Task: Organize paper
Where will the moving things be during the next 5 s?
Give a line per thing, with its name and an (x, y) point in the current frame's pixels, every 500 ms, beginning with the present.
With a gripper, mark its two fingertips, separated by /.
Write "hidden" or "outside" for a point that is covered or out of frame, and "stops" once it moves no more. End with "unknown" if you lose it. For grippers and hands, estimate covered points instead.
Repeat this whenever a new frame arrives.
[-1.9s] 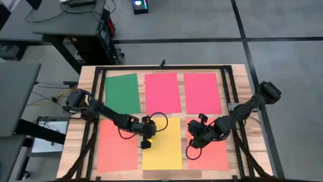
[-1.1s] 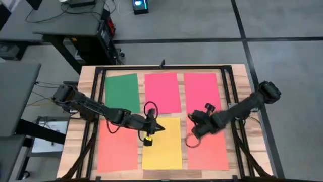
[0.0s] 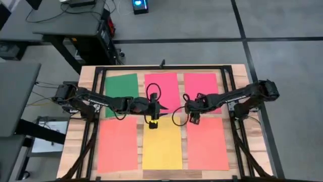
pink paper sheet: (202, 93) (202, 93) (202, 93) (202, 93) (203, 92) (203, 91) (203, 90) (203, 89) (203, 88) stops

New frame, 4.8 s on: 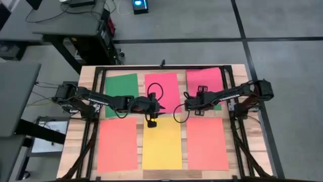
pink paper sheet: (205, 86) (205, 86) (204, 86) (204, 87) (202, 87) (200, 87) (199, 87) (197, 87) (186, 98) (173, 112) (160, 127)
left gripper: (166, 113)/(166, 108) (167, 111)/(167, 106) (169, 109)/(169, 104) (172, 105)/(172, 101) (183, 98)/(183, 93) (188, 95)/(188, 90) (187, 94)/(187, 91) (187, 94)/(187, 92) (182, 86)/(182, 84) (175, 76)/(175, 74) (168, 67)/(168, 64)
right gripper: (189, 106)/(189, 104) (188, 104)/(188, 102) (188, 103)/(188, 101) (187, 101)/(187, 99) (185, 100)/(186, 98) (185, 99)/(185, 97) (185, 99)/(186, 96) (186, 99)/(186, 94) (188, 99)/(188, 95) (190, 100)/(191, 96) (192, 100)/(194, 96)

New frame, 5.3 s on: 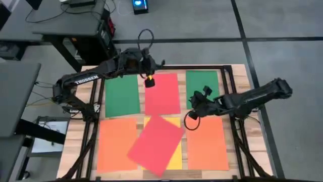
pink paper sheet: (156, 145) (156, 151) (156, 151) (156, 151) (156, 151) (156, 151) (155, 152) (156, 151) (160, 139) (164, 123) (166, 109)
left gripper: (161, 68)/(162, 65) (152, 114)/(152, 112) (153, 130)/(152, 127) (155, 129)/(154, 126) (155, 129)/(154, 126) (155, 129)/(154, 126) (155, 129)/(154, 126) (155, 129)/(155, 126) (158, 126)/(158, 123) (160, 123)/(159, 121) (158, 120)/(157, 118)
right gripper: (189, 101)/(191, 97) (182, 113)/(182, 110) (186, 128)/(186, 122) (183, 132)/(182, 126) (182, 136)/(181, 130) (182, 136)/(181, 133) (183, 137)/(182, 134) (183, 134)/(183, 132) (181, 120)/(180, 119) (176, 100)/(175, 99) (172, 84)/(172, 83)

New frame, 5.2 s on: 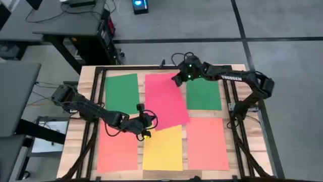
pink paper sheet: (166, 104) (166, 97) (166, 98) (166, 99) (166, 100) (166, 100) (165, 99) (164, 95) (162, 93) (161, 93) (164, 93)
left gripper: (156, 118)/(155, 116) (151, 105)/(149, 102) (150, 97)/(148, 93) (148, 89)/(146, 85) (146, 87)/(144, 83) (146, 88)/(145, 86) (147, 85)/(146, 84) (148, 79)/(148, 78) (148, 75)/(148, 74) stops
right gripper: (172, 79)/(171, 78) (172, 76)/(172, 75) (170, 78)/(169, 77) (168, 80)/(167, 79) (167, 80)/(166, 79) (167, 79)/(166, 78) (168, 77)/(168, 76) (170, 75)/(170, 74) (173, 73)/(172, 72) (176, 72)/(175, 71) (177, 72)/(176, 71)

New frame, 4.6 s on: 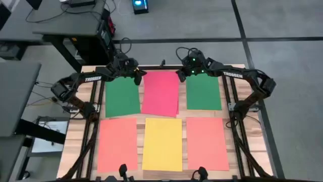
left gripper: (147, 73)/(146, 72) (148, 76)/(148, 75) (149, 71)/(149, 70) (148, 76)/(147, 75) (147, 80)/(146, 78) (146, 84)/(144, 80) (145, 89)/(144, 84) (145, 93)/(144, 88) (146, 97)/(145, 91) stops
right gripper: (176, 72)/(176, 71) (177, 72)/(176, 71) (176, 73)/(175, 72) (175, 74)/(174, 72) (176, 77)/(175, 74) (179, 82)/(178, 78) (180, 87)/(180, 82) (180, 92)/(179, 87) (179, 96)/(179, 90) stops

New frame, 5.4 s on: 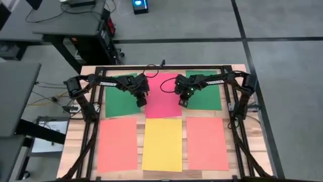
left gripper: (148, 96)/(147, 91) (149, 107)/(148, 102) (150, 117)/(149, 112) (151, 125)/(151, 120) (151, 129)/(152, 125) (150, 128)/(151, 123) (152, 121)/(152, 116) (152, 115)/(153, 111) (152, 113)/(152, 109) stops
right gripper: (178, 95)/(178, 89) (177, 105)/(177, 101) (176, 116)/(175, 112) (175, 120)/(174, 116) (174, 119)/(174, 115) (174, 118)/(173, 114) (174, 117)/(173, 112) (175, 115)/(175, 111) stops

